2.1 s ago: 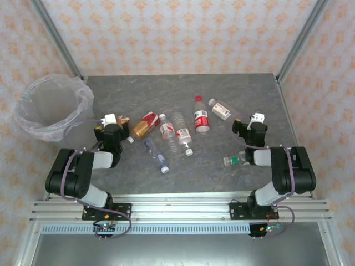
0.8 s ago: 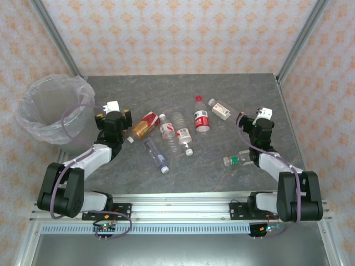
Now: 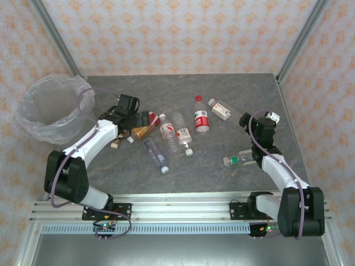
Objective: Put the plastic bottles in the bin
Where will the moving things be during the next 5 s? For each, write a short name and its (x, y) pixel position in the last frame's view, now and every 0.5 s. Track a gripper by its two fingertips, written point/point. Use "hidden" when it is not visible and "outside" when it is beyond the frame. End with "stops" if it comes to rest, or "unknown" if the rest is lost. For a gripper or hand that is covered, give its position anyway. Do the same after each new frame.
gold and red labeled bottle: (145, 126) (145, 126) (146, 126) (146, 126) (146, 123) (140, 108) (123, 89) (88, 76) (53, 81) (49, 91) hidden
robot's left gripper: (124, 121)/(144, 118) (134, 118)/(153, 122) (140, 121)/(156, 126) (146, 122)/(157, 126) (144, 116)/(154, 119) (136, 97)/(149, 99) (111, 78)/(125, 76) (73, 63)/(88, 57) (32, 79)/(44, 69) (46, 97)/(56, 87) (60, 109)/(70, 100)
robot's right gripper: (248, 116)/(264, 126) (250, 115)/(265, 127) (249, 114)/(265, 126) (234, 111)/(249, 119) (221, 110)/(236, 115) (208, 116)/(224, 115) (208, 113)/(225, 113) (209, 111)/(226, 110) (211, 110)/(227, 110) (211, 111)/(228, 111) (211, 113)/(228, 113)

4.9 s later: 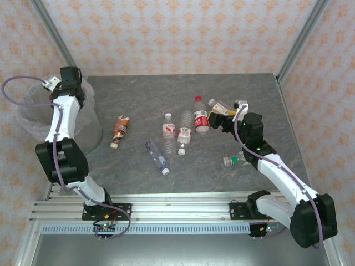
clear square bottle with green neck band: (243, 158) (243, 158) (243, 158) (243, 158) (243, 158) (243, 158) (244, 159) (244, 161) (242, 155) (225, 144) (205, 130)
robot's left gripper: (58, 107)/(67, 98) (65, 111)/(76, 100) (67, 108)/(80, 95) (66, 104)/(82, 88) (86, 91)/(105, 78) (101, 91)/(119, 81) (113, 95)/(131, 87) (118, 97)/(136, 90) (118, 98)/(136, 90) (131, 100)/(149, 95) (162, 112)/(176, 113)
robot's right gripper: (211, 112)/(228, 112) (214, 112)/(231, 113) (225, 117)/(244, 122) (241, 130)/(259, 140) (255, 136)/(270, 151) (258, 147)/(271, 164) (257, 148)/(264, 164) (259, 155)/(263, 165) (260, 142)/(265, 152) (233, 126)/(240, 133) (208, 109)/(214, 114)

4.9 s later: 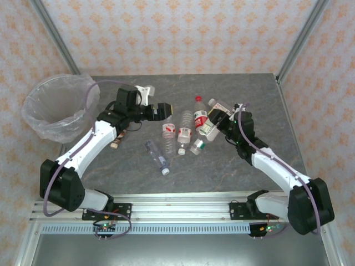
clear square bottle with green neck band: (207, 132) (195, 122) (194, 118) (193, 116) (191, 112) (185, 105) (167, 94) (135, 80) (95, 62) (61, 59) (44, 71)
robot's left gripper: (156, 110)/(171, 109) (174, 119)/(186, 125) (186, 129)/(192, 135) (187, 132)/(191, 136) (185, 129)/(190, 134) (178, 123)/(184, 126) (161, 111)/(169, 113) (143, 101)/(151, 101) (106, 83)/(116, 81) (69, 85)/(79, 81) (57, 94)/(65, 88)
robot's right gripper: (211, 112)/(218, 117) (197, 102)/(203, 106) (196, 97)/(202, 101) (196, 97)/(201, 102) (195, 96)/(202, 102) (205, 96)/(216, 107) (206, 101)/(220, 109) (195, 105)/(210, 109) (182, 110)/(199, 110) (184, 109)/(201, 110) (188, 110)/(204, 110)

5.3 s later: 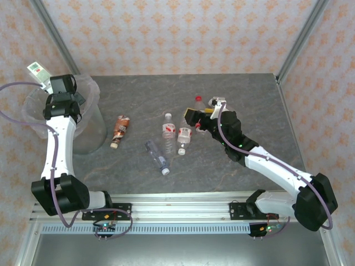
clear square bottle with green neck band: (47, 80) (57, 89) hidden hidden hidden hidden hidden hidden hidden hidden hidden
brown coffee bottle: (120, 131) (120, 131) (120, 131) (120, 131) (120, 131) (120, 131) (120, 131) (120, 131) (120, 131) (124, 135) (128, 139)
robot's left gripper: (63, 103)/(71, 97) (74, 109)/(81, 103) (73, 111)/(83, 101) (71, 106)/(84, 94) (82, 91)/(99, 80) (119, 97)/(143, 95) (129, 112)/(150, 112) (121, 117)/(140, 117) (115, 122)/(134, 122) (118, 125)/(137, 124) (119, 131)/(137, 129)
robot's right gripper: (188, 109)/(205, 110) (188, 110)/(205, 110) (187, 111)/(204, 111) (190, 109)/(207, 111) (192, 110)/(210, 112) (198, 112)/(215, 118) (205, 112)/(221, 119) stops

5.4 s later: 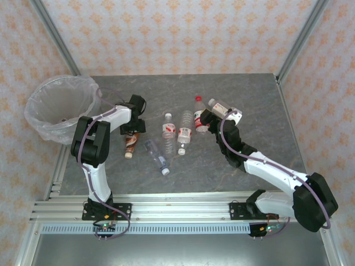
brown coffee bottle: (131, 142) (135, 139) (138, 134) (135, 120) hidden hidden hidden hidden hidden hidden hidden
robot's left gripper: (127, 132)/(140, 131) (132, 128)/(143, 127) (135, 121)/(146, 120) (134, 105)/(145, 104) (117, 81)/(129, 78) (99, 71)/(112, 67) (58, 73)/(72, 66) (35, 92)/(48, 82) (36, 109)/(46, 99) (37, 116)/(50, 102) (40, 107)/(58, 89)
robot's right gripper: (207, 110)/(223, 119) (202, 113)/(218, 119) (185, 117)/(202, 118) (168, 126)/(184, 120) (162, 123)/(178, 115) (165, 120)/(182, 113) (165, 119)/(182, 113) (164, 119)/(181, 113) (162, 118)/(179, 113) (162, 119)/(179, 113) (167, 116)/(185, 113)

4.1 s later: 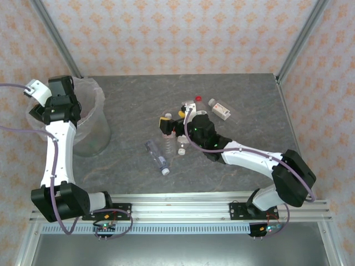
gold and red labeled bottle: hidden (79, 126) (79, 126) (79, 126) hidden hidden hidden hidden hidden hidden (71, 129)
robot's left gripper: (34, 111)/(44, 101) (37, 115)/(51, 100) (45, 105)/(64, 88) (69, 90)/(89, 76) (104, 80)/(124, 73) (130, 85)/(149, 83) (132, 91)/(150, 89) (128, 93)/(148, 91) (127, 95)/(147, 93) (128, 96)/(148, 94) (132, 100)/(151, 97)
robot's right gripper: (162, 118)/(179, 113) (162, 119)/(179, 113) (169, 116)/(187, 113) (175, 116)/(194, 115) (185, 116)/(204, 118) (205, 117)/(224, 122) (229, 117)/(247, 120) (227, 118)/(243, 112) (228, 124)/(240, 117) (228, 123)/(237, 117) (231, 131)/(242, 126)

